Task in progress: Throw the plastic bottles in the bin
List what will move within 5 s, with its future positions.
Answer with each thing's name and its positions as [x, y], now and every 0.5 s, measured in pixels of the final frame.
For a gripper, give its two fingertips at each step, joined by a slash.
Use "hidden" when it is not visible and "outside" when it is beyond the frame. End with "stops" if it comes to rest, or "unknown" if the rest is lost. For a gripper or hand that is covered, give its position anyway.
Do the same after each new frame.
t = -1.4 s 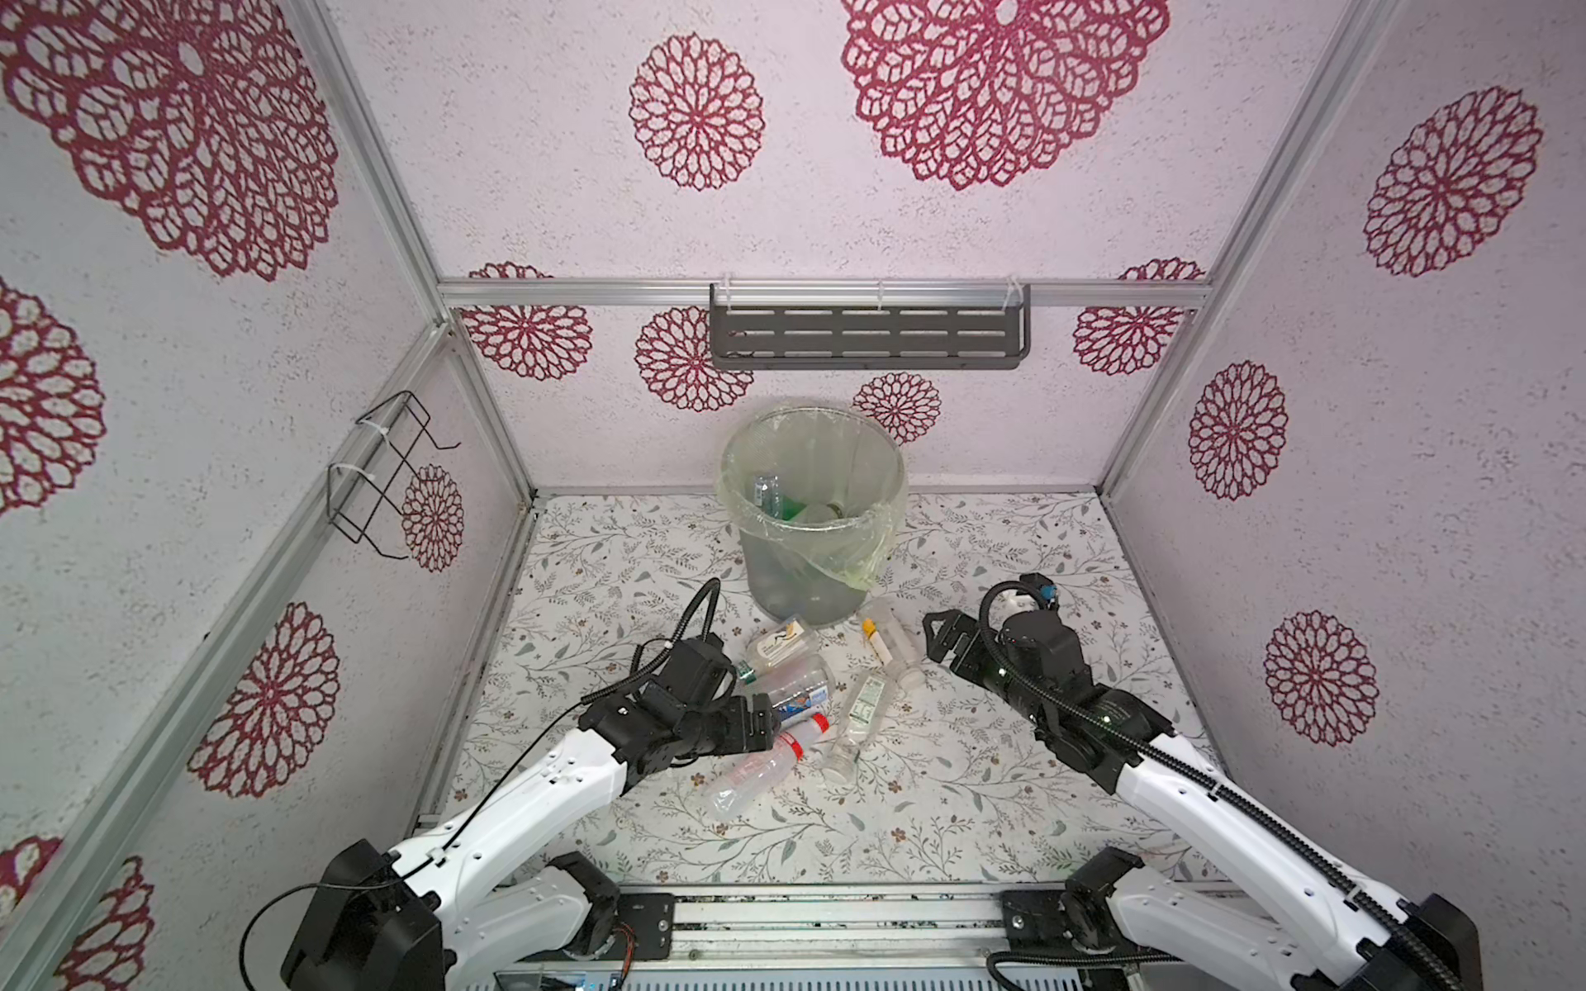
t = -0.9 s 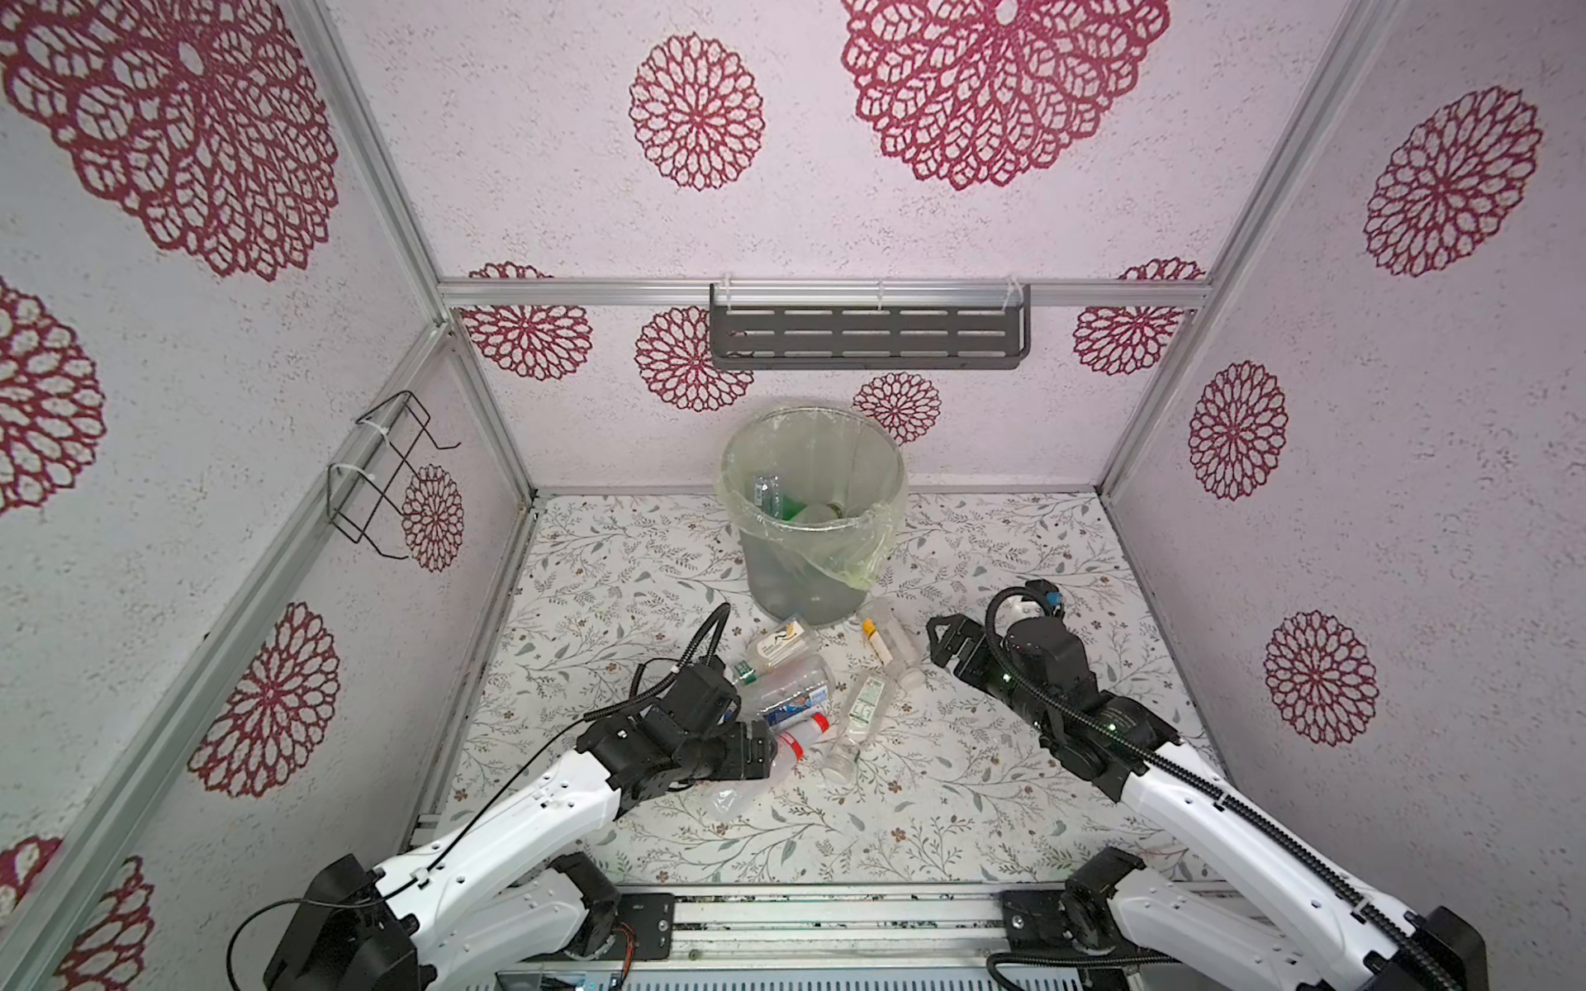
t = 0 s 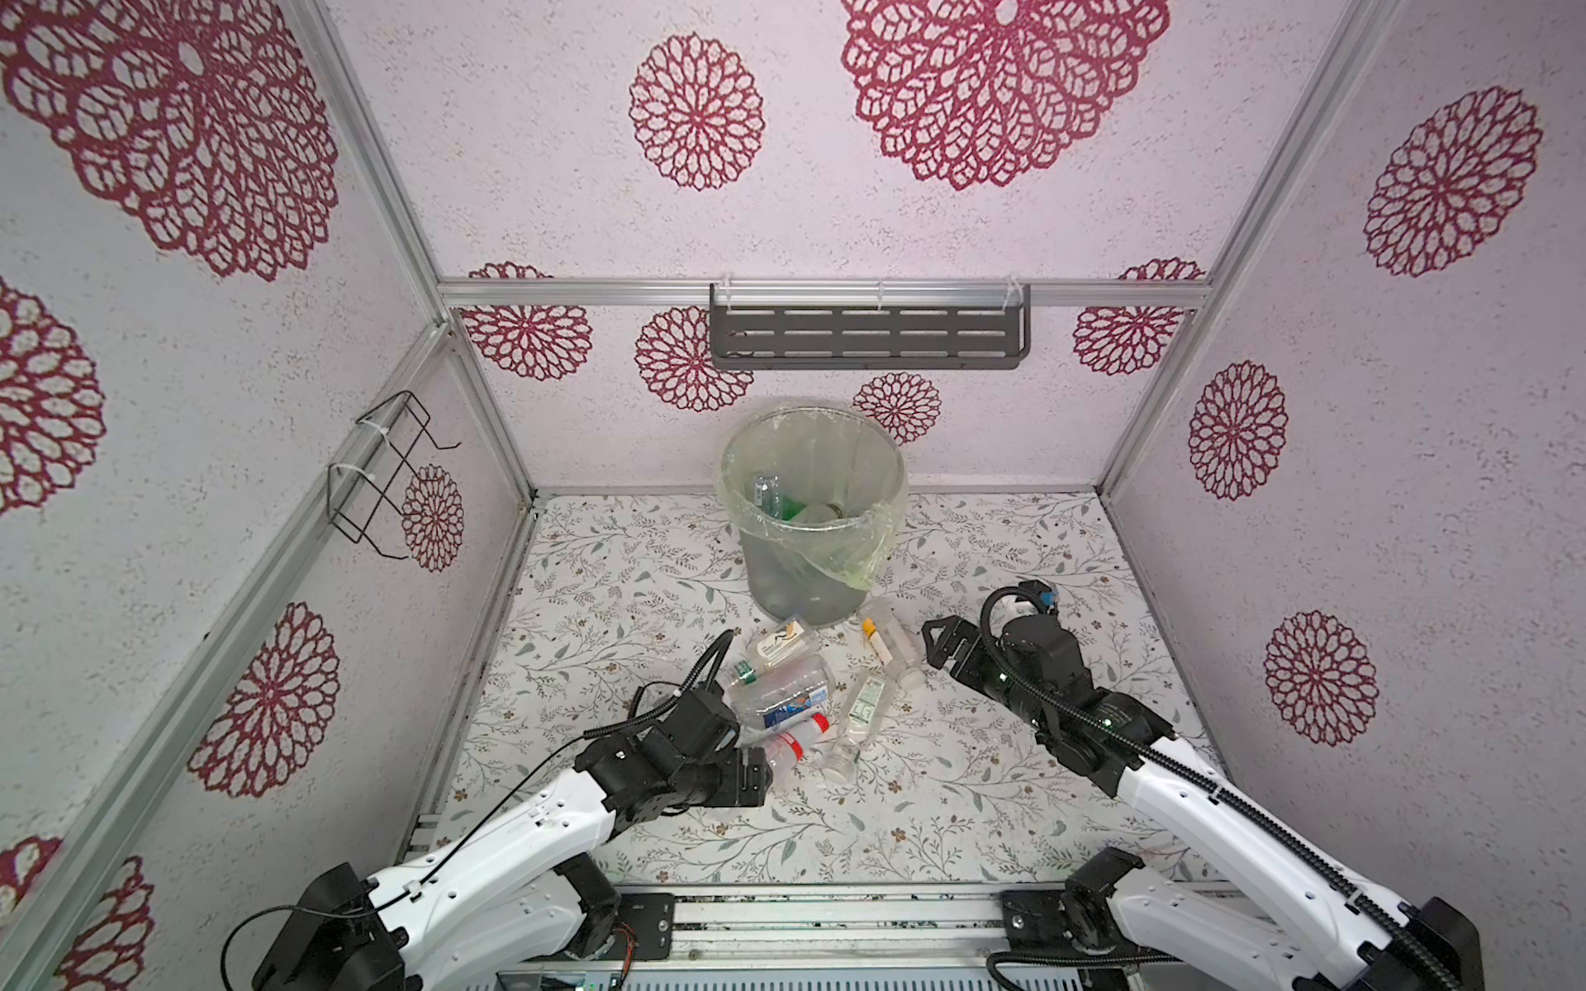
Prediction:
clear bottle with red cap: [751, 778] [761, 771] [771, 765] [781, 758] [786, 741] [790, 723] [791, 681] [762, 634] [743, 590] [719, 569] [740, 539]
robot's left gripper: [710, 781]/[771, 779] [713, 784]/[774, 782] [724, 801]/[783, 806] [738, 806]/[781, 812] [753, 802]/[784, 807] [756, 780]/[786, 783] [763, 740]/[791, 741] [745, 701]/[772, 697] [730, 649]/[757, 642] [708, 623]/[736, 615] [702, 630]/[730, 620]
robot's right gripper: [925, 627]/[977, 654] [924, 627]/[975, 655] [928, 633]/[978, 660] [931, 634]/[980, 662] [937, 637]/[986, 664] [946, 638]/[994, 666] [946, 648]/[994, 678] [946, 648]/[993, 679] [942, 651]/[990, 683] stops

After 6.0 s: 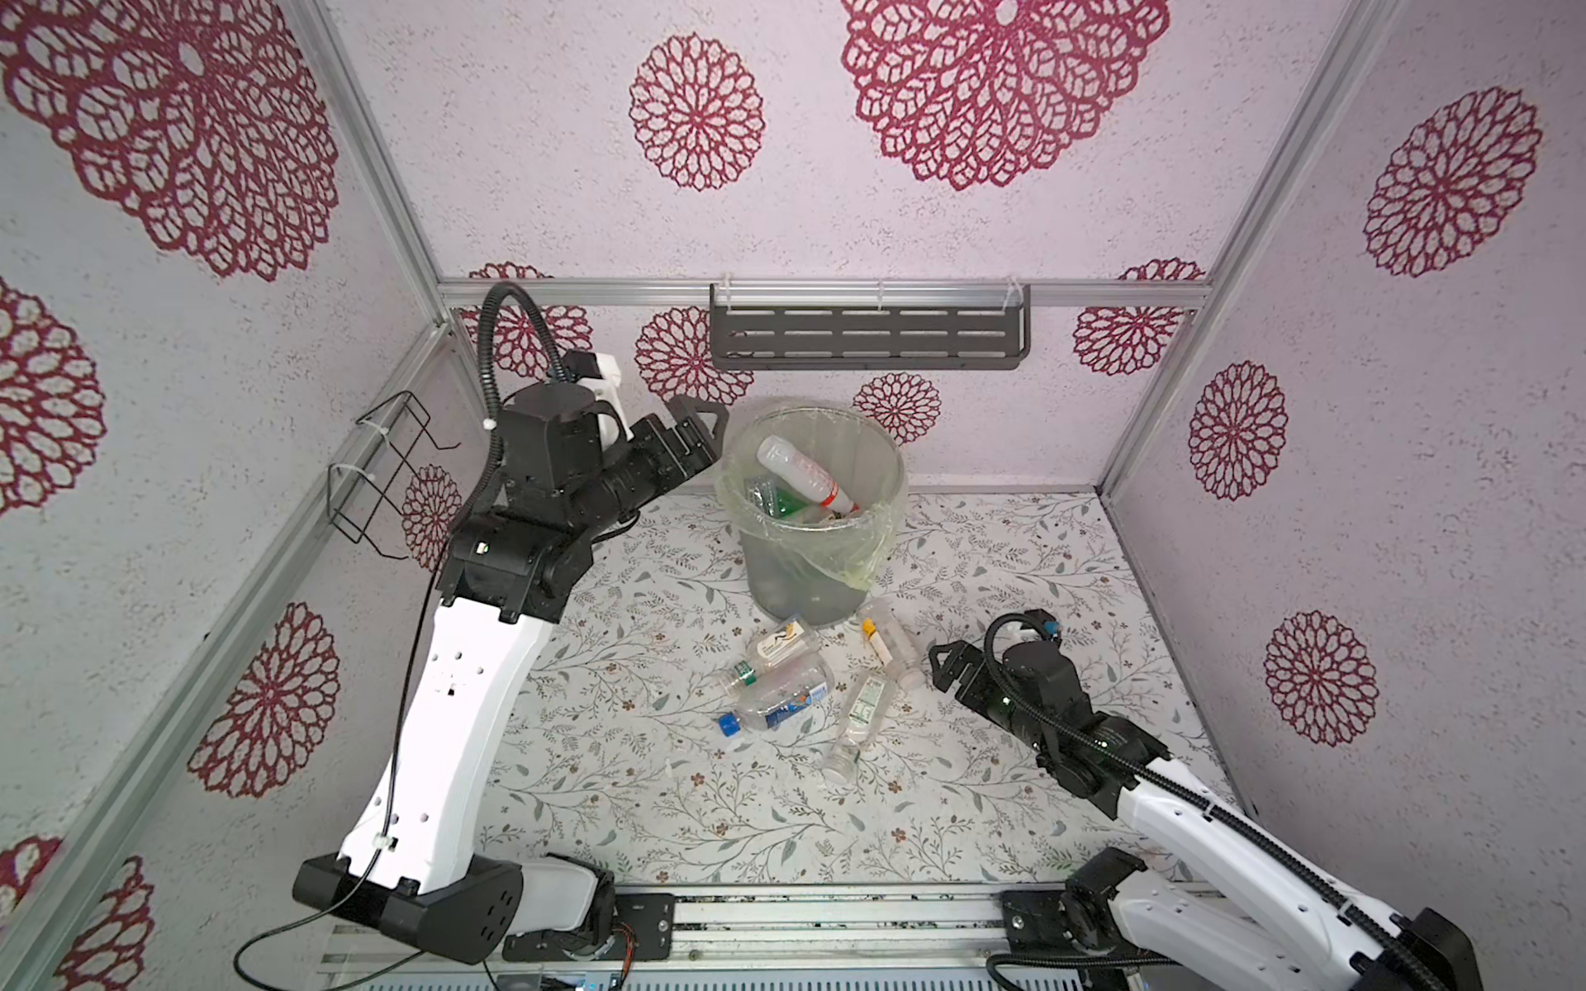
robot's left gripper: [673, 449]/[727, 412] [683, 530]/[735, 502] [670, 571]/[724, 546] [663, 605]/[717, 580] [654, 644]/[707, 614] [640, 662]/[694, 630] [633, 676]/[688, 642] stops
robot's right gripper: [932, 651]/[982, 681] [918, 658]/[973, 683] [910, 654]/[968, 674] [897, 643]/[958, 648] [879, 648]/[937, 639] [869, 646]/[925, 636] [870, 649]/[922, 640] [873, 647]/[917, 641] [881, 644]/[916, 640] [893, 648]/[929, 646] [906, 648]/[942, 652]

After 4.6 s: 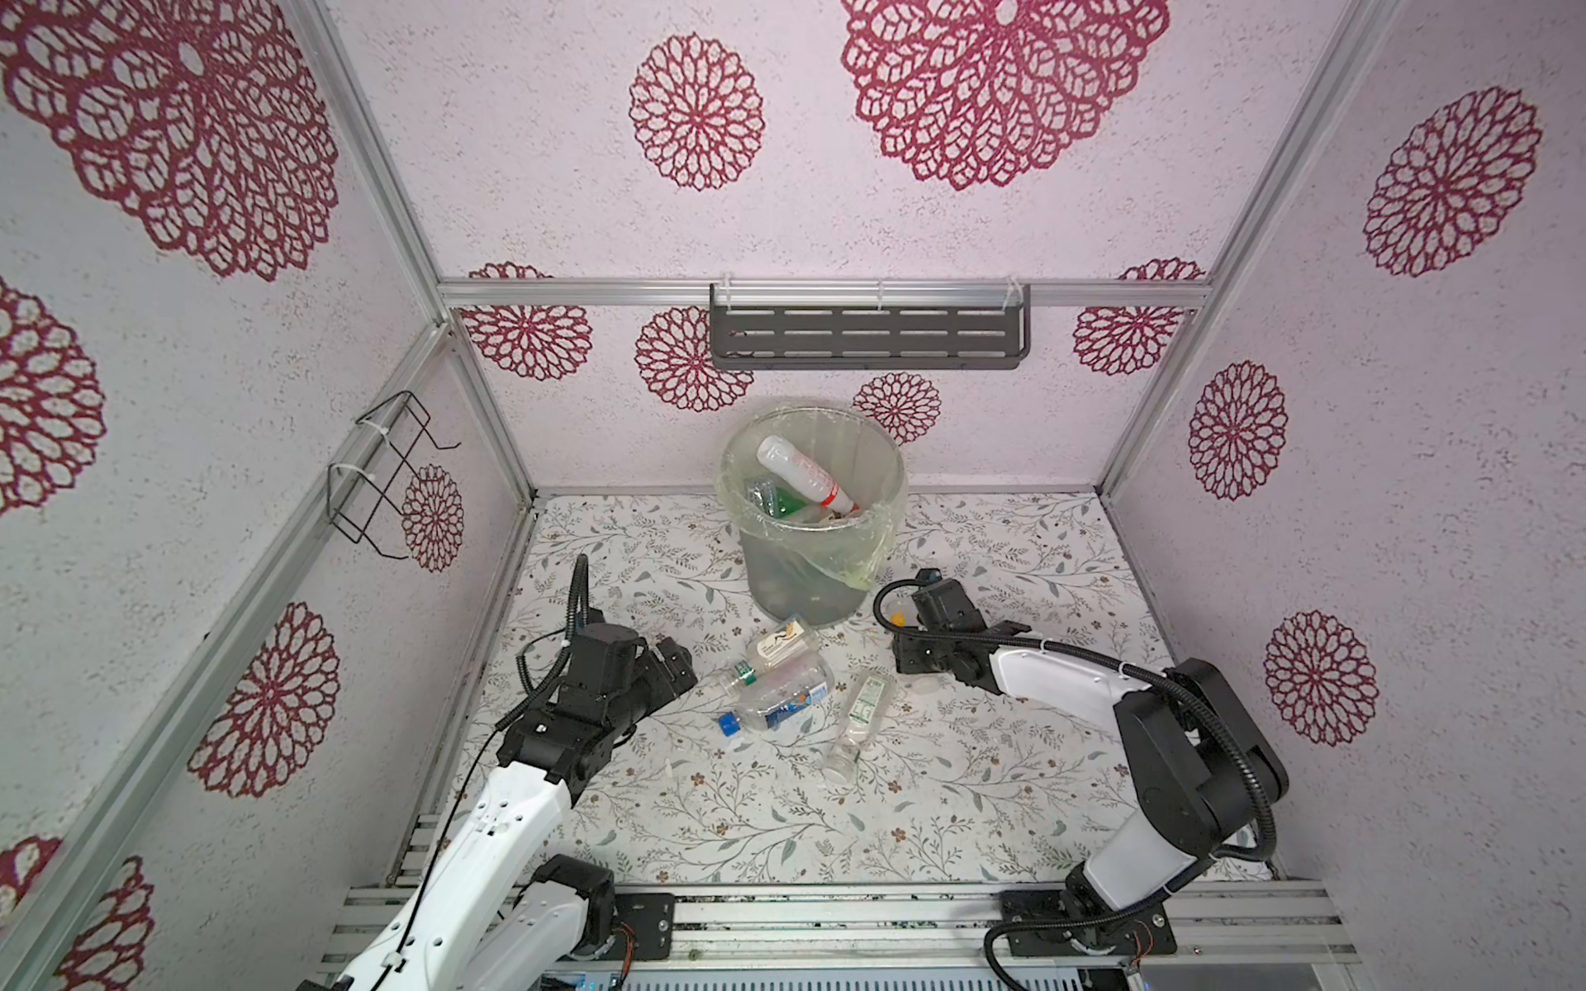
clear bottle with orange label: [904, 637] [922, 639] [928, 642] [935, 626] [937, 595] [939, 562] [943, 569] [895, 498] [830, 498] stops
robot's right gripper: [896, 646]/[932, 645] [907, 646]/[942, 651] [916, 640]/[947, 650] [924, 628]/[953, 639] [925, 592]/[951, 603] [927, 552]/[952, 562] [931, 567]/[955, 577] [885, 486]/[908, 501] [849, 451]/[897, 478] [899, 529]/[954, 542] [913, 567]/[970, 580]

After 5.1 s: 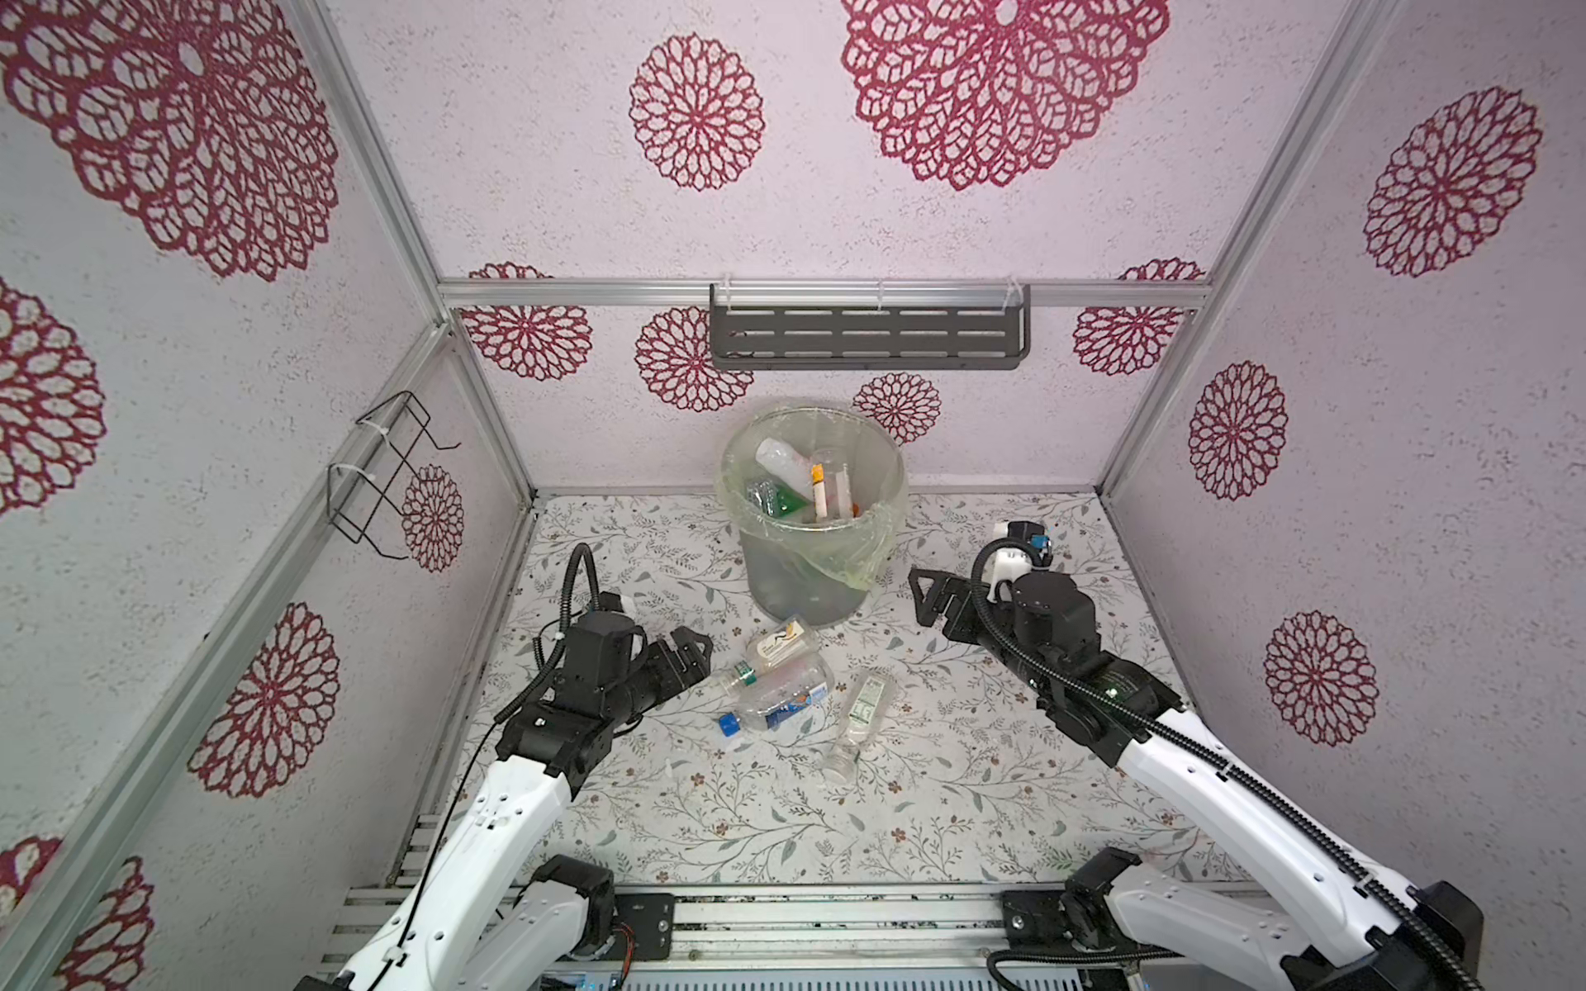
robot's left gripper: [660, 672]/[710, 643] [680, 676]/[729, 648] [711, 693]/[762, 670] [723, 682]/[780, 670] [737, 681]/[794, 675] [749, 684]/[805, 679] [758, 690]/[815, 687] [768, 697]/[827, 702] stops
robot's right gripper: [913, 573]/[969, 586] [912, 597]/[967, 614] [916, 619]/[970, 638] [923, 629]/[975, 649] [924, 630]/[976, 651] [925, 632]/[977, 653] stops

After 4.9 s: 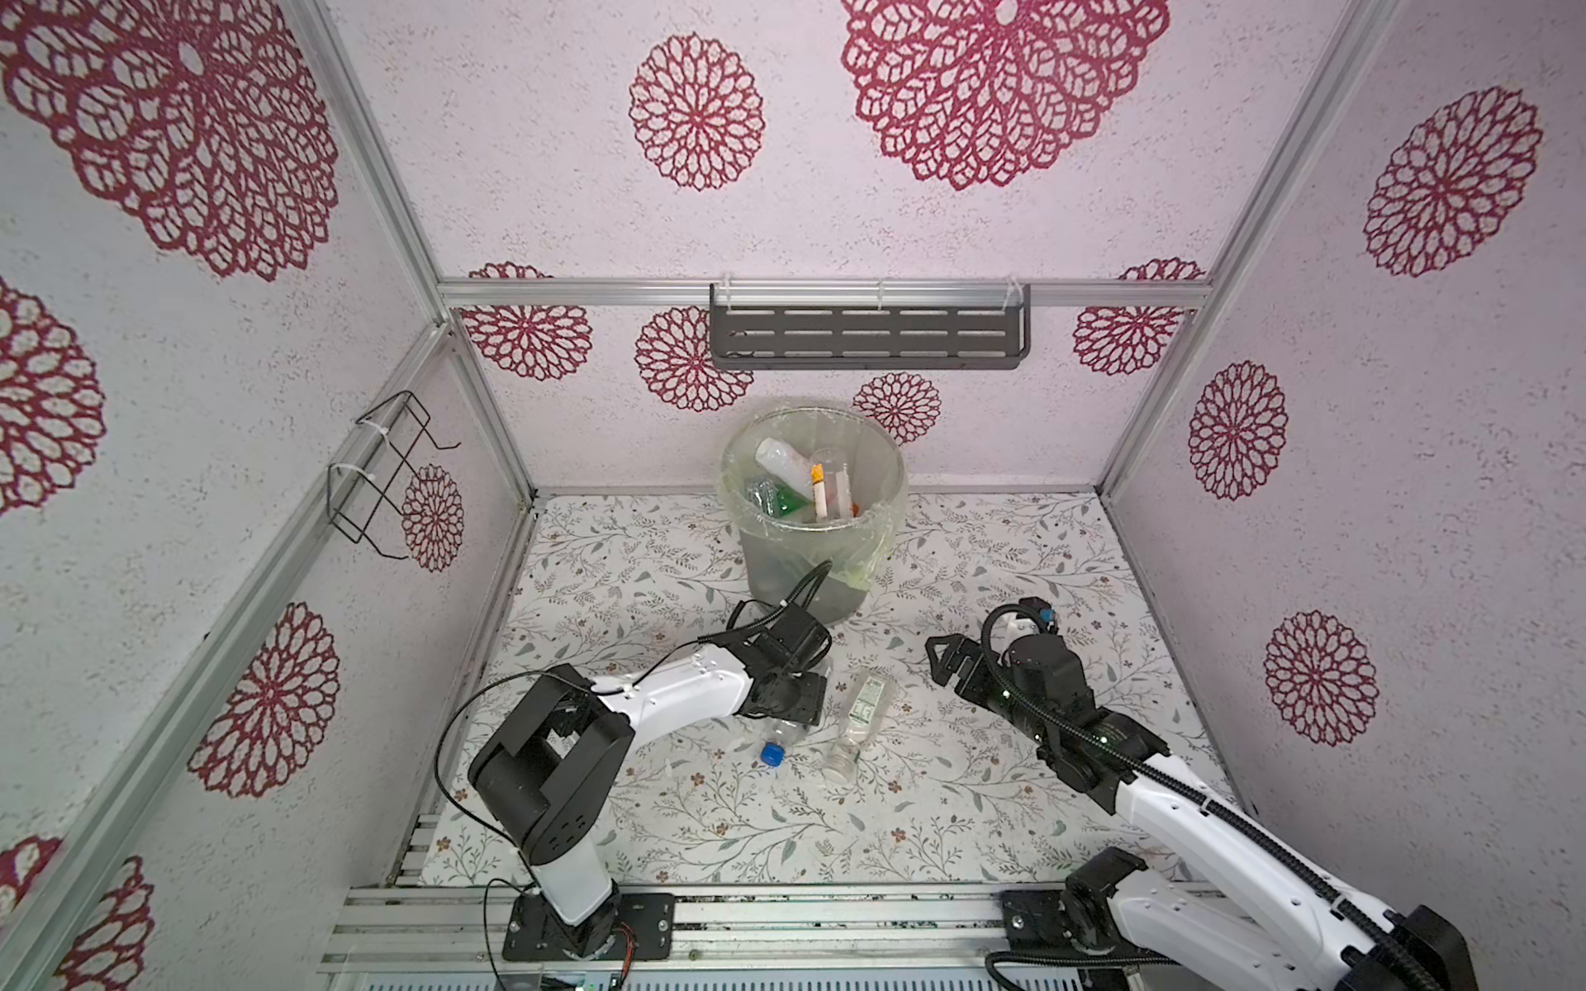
clear bottle with blue cap: [796, 706] [798, 704] [805, 694] [805, 689] [789, 696] [753, 692] [711, 669] [790, 468] [808, 495] stops
robot's left gripper: [776, 699]/[817, 706] [784, 694]/[822, 702] [791, 681]/[830, 687] [797, 664]/[836, 667] [769, 691]/[806, 691] [731, 686]/[768, 681] [690, 667]/[728, 655] [749, 456]/[808, 432] [670, 431]/[729, 396] [653, 540]/[710, 508] [662, 593]/[715, 564]

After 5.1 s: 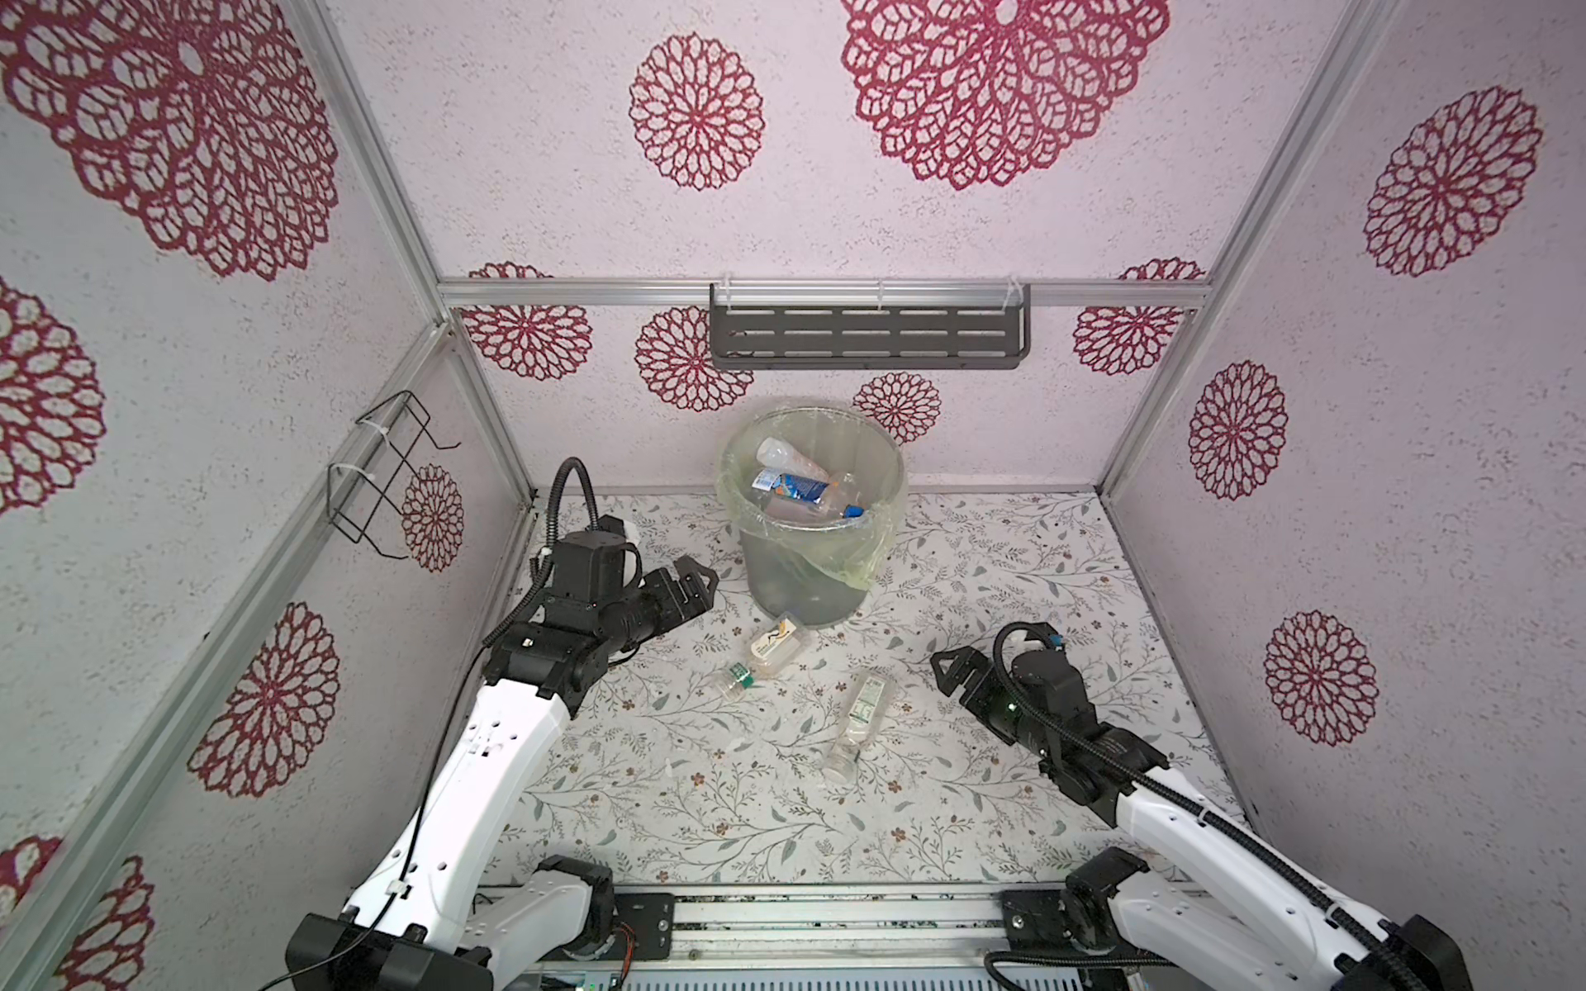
clear bottle with pale green label: [860, 716] [860, 716] [860, 716] [860, 716] [860, 716] [860, 716] [865, 709] [869, 702] [873, 685] [877, 664] [895, 632]
robot's left gripper: [663, 605]/[716, 576] [662, 638]/[713, 607] [650, 640]/[703, 607] [644, 645]/[696, 612] [639, 658]/[692, 625] stops
robot's right gripper: [934, 658]/[975, 693] [923, 674]/[962, 711] [902, 697]/[945, 733] [878, 697]/[922, 732] [847, 688]/[896, 723] [835, 688]/[888, 724] [842, 706]/[879, 729] [853, 697]/[886, 715] [854, 669]/[885, 684] [864, 641]/[892, 653] [884, 613]/[911, 621]

